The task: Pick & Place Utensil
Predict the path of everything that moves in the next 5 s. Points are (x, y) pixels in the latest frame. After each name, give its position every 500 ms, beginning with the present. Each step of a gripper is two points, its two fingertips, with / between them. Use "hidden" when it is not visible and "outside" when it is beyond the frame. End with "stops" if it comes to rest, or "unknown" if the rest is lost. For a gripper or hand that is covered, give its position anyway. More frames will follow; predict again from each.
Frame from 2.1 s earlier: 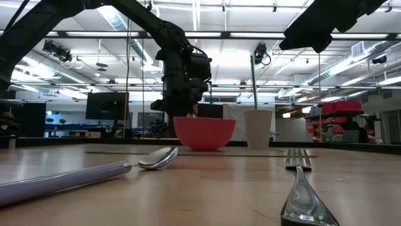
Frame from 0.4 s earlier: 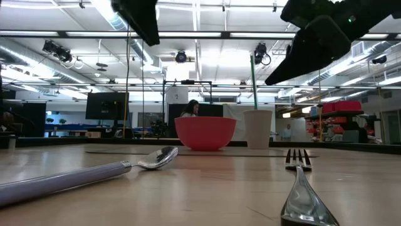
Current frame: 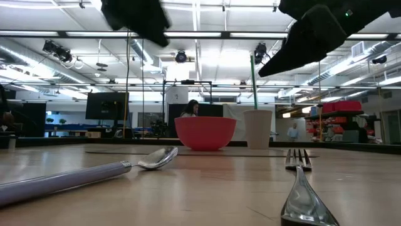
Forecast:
spoon with lavender handle: (88, 176) (88, 176) (88, 176) (87, 176) (84, 173) (74, 165) (66, 161) (79, 137) (115, 95) (151, 77) (182, 83)
robot's left gripper: (167, 44)/(168, 28) (169, 113)/(184, 97) (137, 150)/(157, 146) (133, 167)/(153, 168) (113, 168)/(125, 172) (94, 168)/(98, 172) (88, 165)/(89, 166) (111, 140)/(111, 140) (147, 88)/(147, 88) (176, 79)/(176, 79) (195, 84)/(195, 84)
robot's right gripper: (260, 73)/(260, 74) (260, 70)/(259, 72) (268, 80)/(265, 81) (270, 82)/(267, 83) (270, 81)/(267, 83) (270, 81)/(267, 83) (270, 74)/(267, 76) (283, 64)/(280, 67) (299, 71)/(294, 75) (299, 51)/(292, 58) (299, 50)/(293, 57)

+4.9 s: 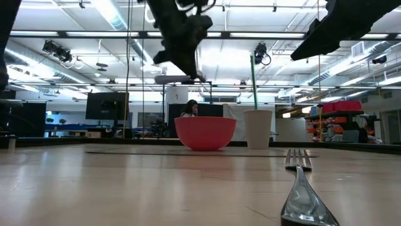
spoon with lavender handle: (180, 79) (191, 99) (192, 115) (191, 117) (190, 119) (191, 120) stops
robot's left gripper: (195, 79)/(195, 79) (206, 103)/(206, 103) (206, 118)/(207, 117) (212, 116)/(213, 115) (206, 125)/(207, 124) (207, 125)/(209, 124) (200, 98)/(204, 96) (164, 53)/(167, 52) (130, 62)/(135, 60) stops
robot's right gripper: (299, 50)/(293, 58) (298, 48)/(292, 56) (299, 48)/(292, 56) (299, 48)/(292, 56) (299, 48)/(293, 57) (299, 48)/(293, 57) (301, 45)/(293, 54) (302, 34)/(284, 45) (299, 93)/(266, 91) (313, 174)/(275, 163) (300, 172)/(286, 170)

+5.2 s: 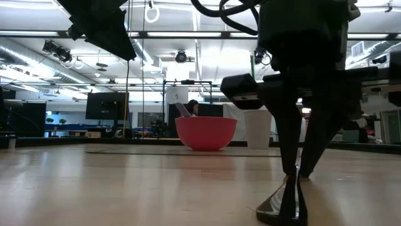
metal fork: (290, 187) (274, 185) (254, 147) (231, 80) (228, 60) (219, 55) (216, 54) (214, 53) (212, 54) (211, 68) (208, 59)
robot's left gripper: (131, 59)/(136, 57) (131, 59)/(136, 57) (128, 55)/(133, 53) (117, 94)/(120, 90) (154, 63)/(159, 40) (182, 39)/(187, 16) (181, 41)/(187, 21) (184, 40)/(188, 25) (185, 33)/(186, 32) (199, 37)/(200, 36) (202, 36)/(203, 35)
robot's right gripper: (296, 172)/(285, 170) (296, 173)/(289, 172) (275, 152)/(273, 151) (246, 85)/(245, 85) (228, 55)/(229, 55) (215, 55)/(215, 55) (213, 53)/(214, 53) (212, 52)/(213, 52) (210, 53)/(211, 53) (226, 14)/(234, 19) (243, 43)/(252, 48)

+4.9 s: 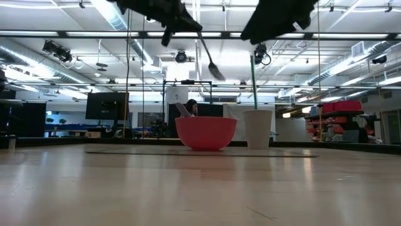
spoon with lavender handle: (192, 122) (192, 122) (195, 122) (194, 121) (191, 122) (190, 122) (187, 126) (184, 133) (180, 140) (181, 140) (184, 138)
metal fork: (208, 53) (207, 98) (208, 117) (207, 120) (205, 120) (204, 124) (201, 128) (197, 132) (193, 136) stops
red bowl: (206, 133) (206, 133) (209, 132) (211, 133) (211, 133) (209, 131) (206, 129) (201, 126) (196, 123) stops
robot's left gripper: (202, 28)/(202, 27) (207, 75)/(207, 75) (209, 92)/(210, 92) (206, 100)/(208, 98) (202, 104)/(207, 99) (191, 98)/(198, 91) (186, 92)/(193, 86) (188, 92)/(195, 86) (189, 103)/(196, 99) (197, 103)/(204, 98) (203, 100)/(211, 95)
robot's right gripper: (242, 37)/(251, 42) (244, 55)/(253, 59) (243, 56)/(252, 60) (242, 56)/(251, 59) (242, 55)/(251, 59) (241, 55)/(249, 60) (239, 53)/(248, 58) (239, 53)/(248, 58) (241, 54)/(249, 59) stops

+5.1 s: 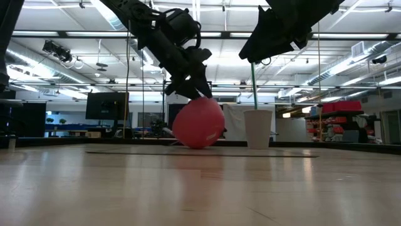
spoon with lavender handle: (185, 137) (177, 141) (171, 143) (167, 140) (159, 133) (160, 129) (167, 128) (174, 127) (178, 126) stops
metal fork: (190, 137) (189, 139) (188, 141) (181, 140) (168, 140) (159, 141) (157, 140) (156, 139) (156, 141) (156, 144) (156, 144)
red bowl: (198, 123) (197, 123) (197, 124) (194, 125) (185, 123) (181, 123) (186, 127) (192, 131) (195, 133) stops
robot's left gripper: (205, 101)/(213, 96) (211, 107)/(219, 101) (208, 108)/(216, 105) (213, 115)/(215, 114) (198, 125)/(198, 125) (188, 121)/(188, 121) (190, 133)/(190, 133) (190, 134)/(190, 134) (193, 126)/(194, 128) (185, 78)/(189, 75) (156, 91)/(166, 90)
robot's right gripper: (241, 56)/(249, 60) (240, 56)/(248, 60) (239, 55)/(247, 59) (239, 55)/(247, 60) (237, 55)/(246, 60) (233, 53)/(242, 58) (229, 52)/(237, 58) (235, 55)/(243, 59) (236, 55)/(244, 60) (238, 57)/(245, 61) (230, 46)/(238, 53)

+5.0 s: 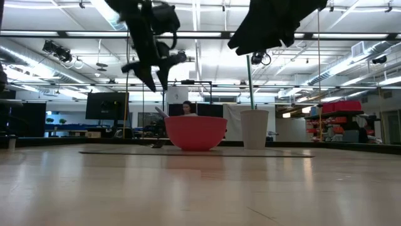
metal fork: (156, 144) (156, 144) (156, 144) (156, 144) (154, 144) (148, 145) stops
robot's left gripper: (156, 91)/(166, 90) (152, 131)/(163, 129) (149, 144)/(160, 142) (148, 147)/(156, 147) (149, 148)/(151, 147) (147, 148)/(149, 148) (152, 142)/(154, 142) (154, 143)/(156, 143) (151, 148)/(153, 149) (150, 149)/(155, 149) (150, 148)/(152, 148)
robot's right gripper: (230, 46)/(238, 53) (225, 37)/(232, 48) (226, 33)/(232, 45) (226, 32)/(232, 44) (226, 33)/(232, 44) (228, 35)/(233, 47) stops

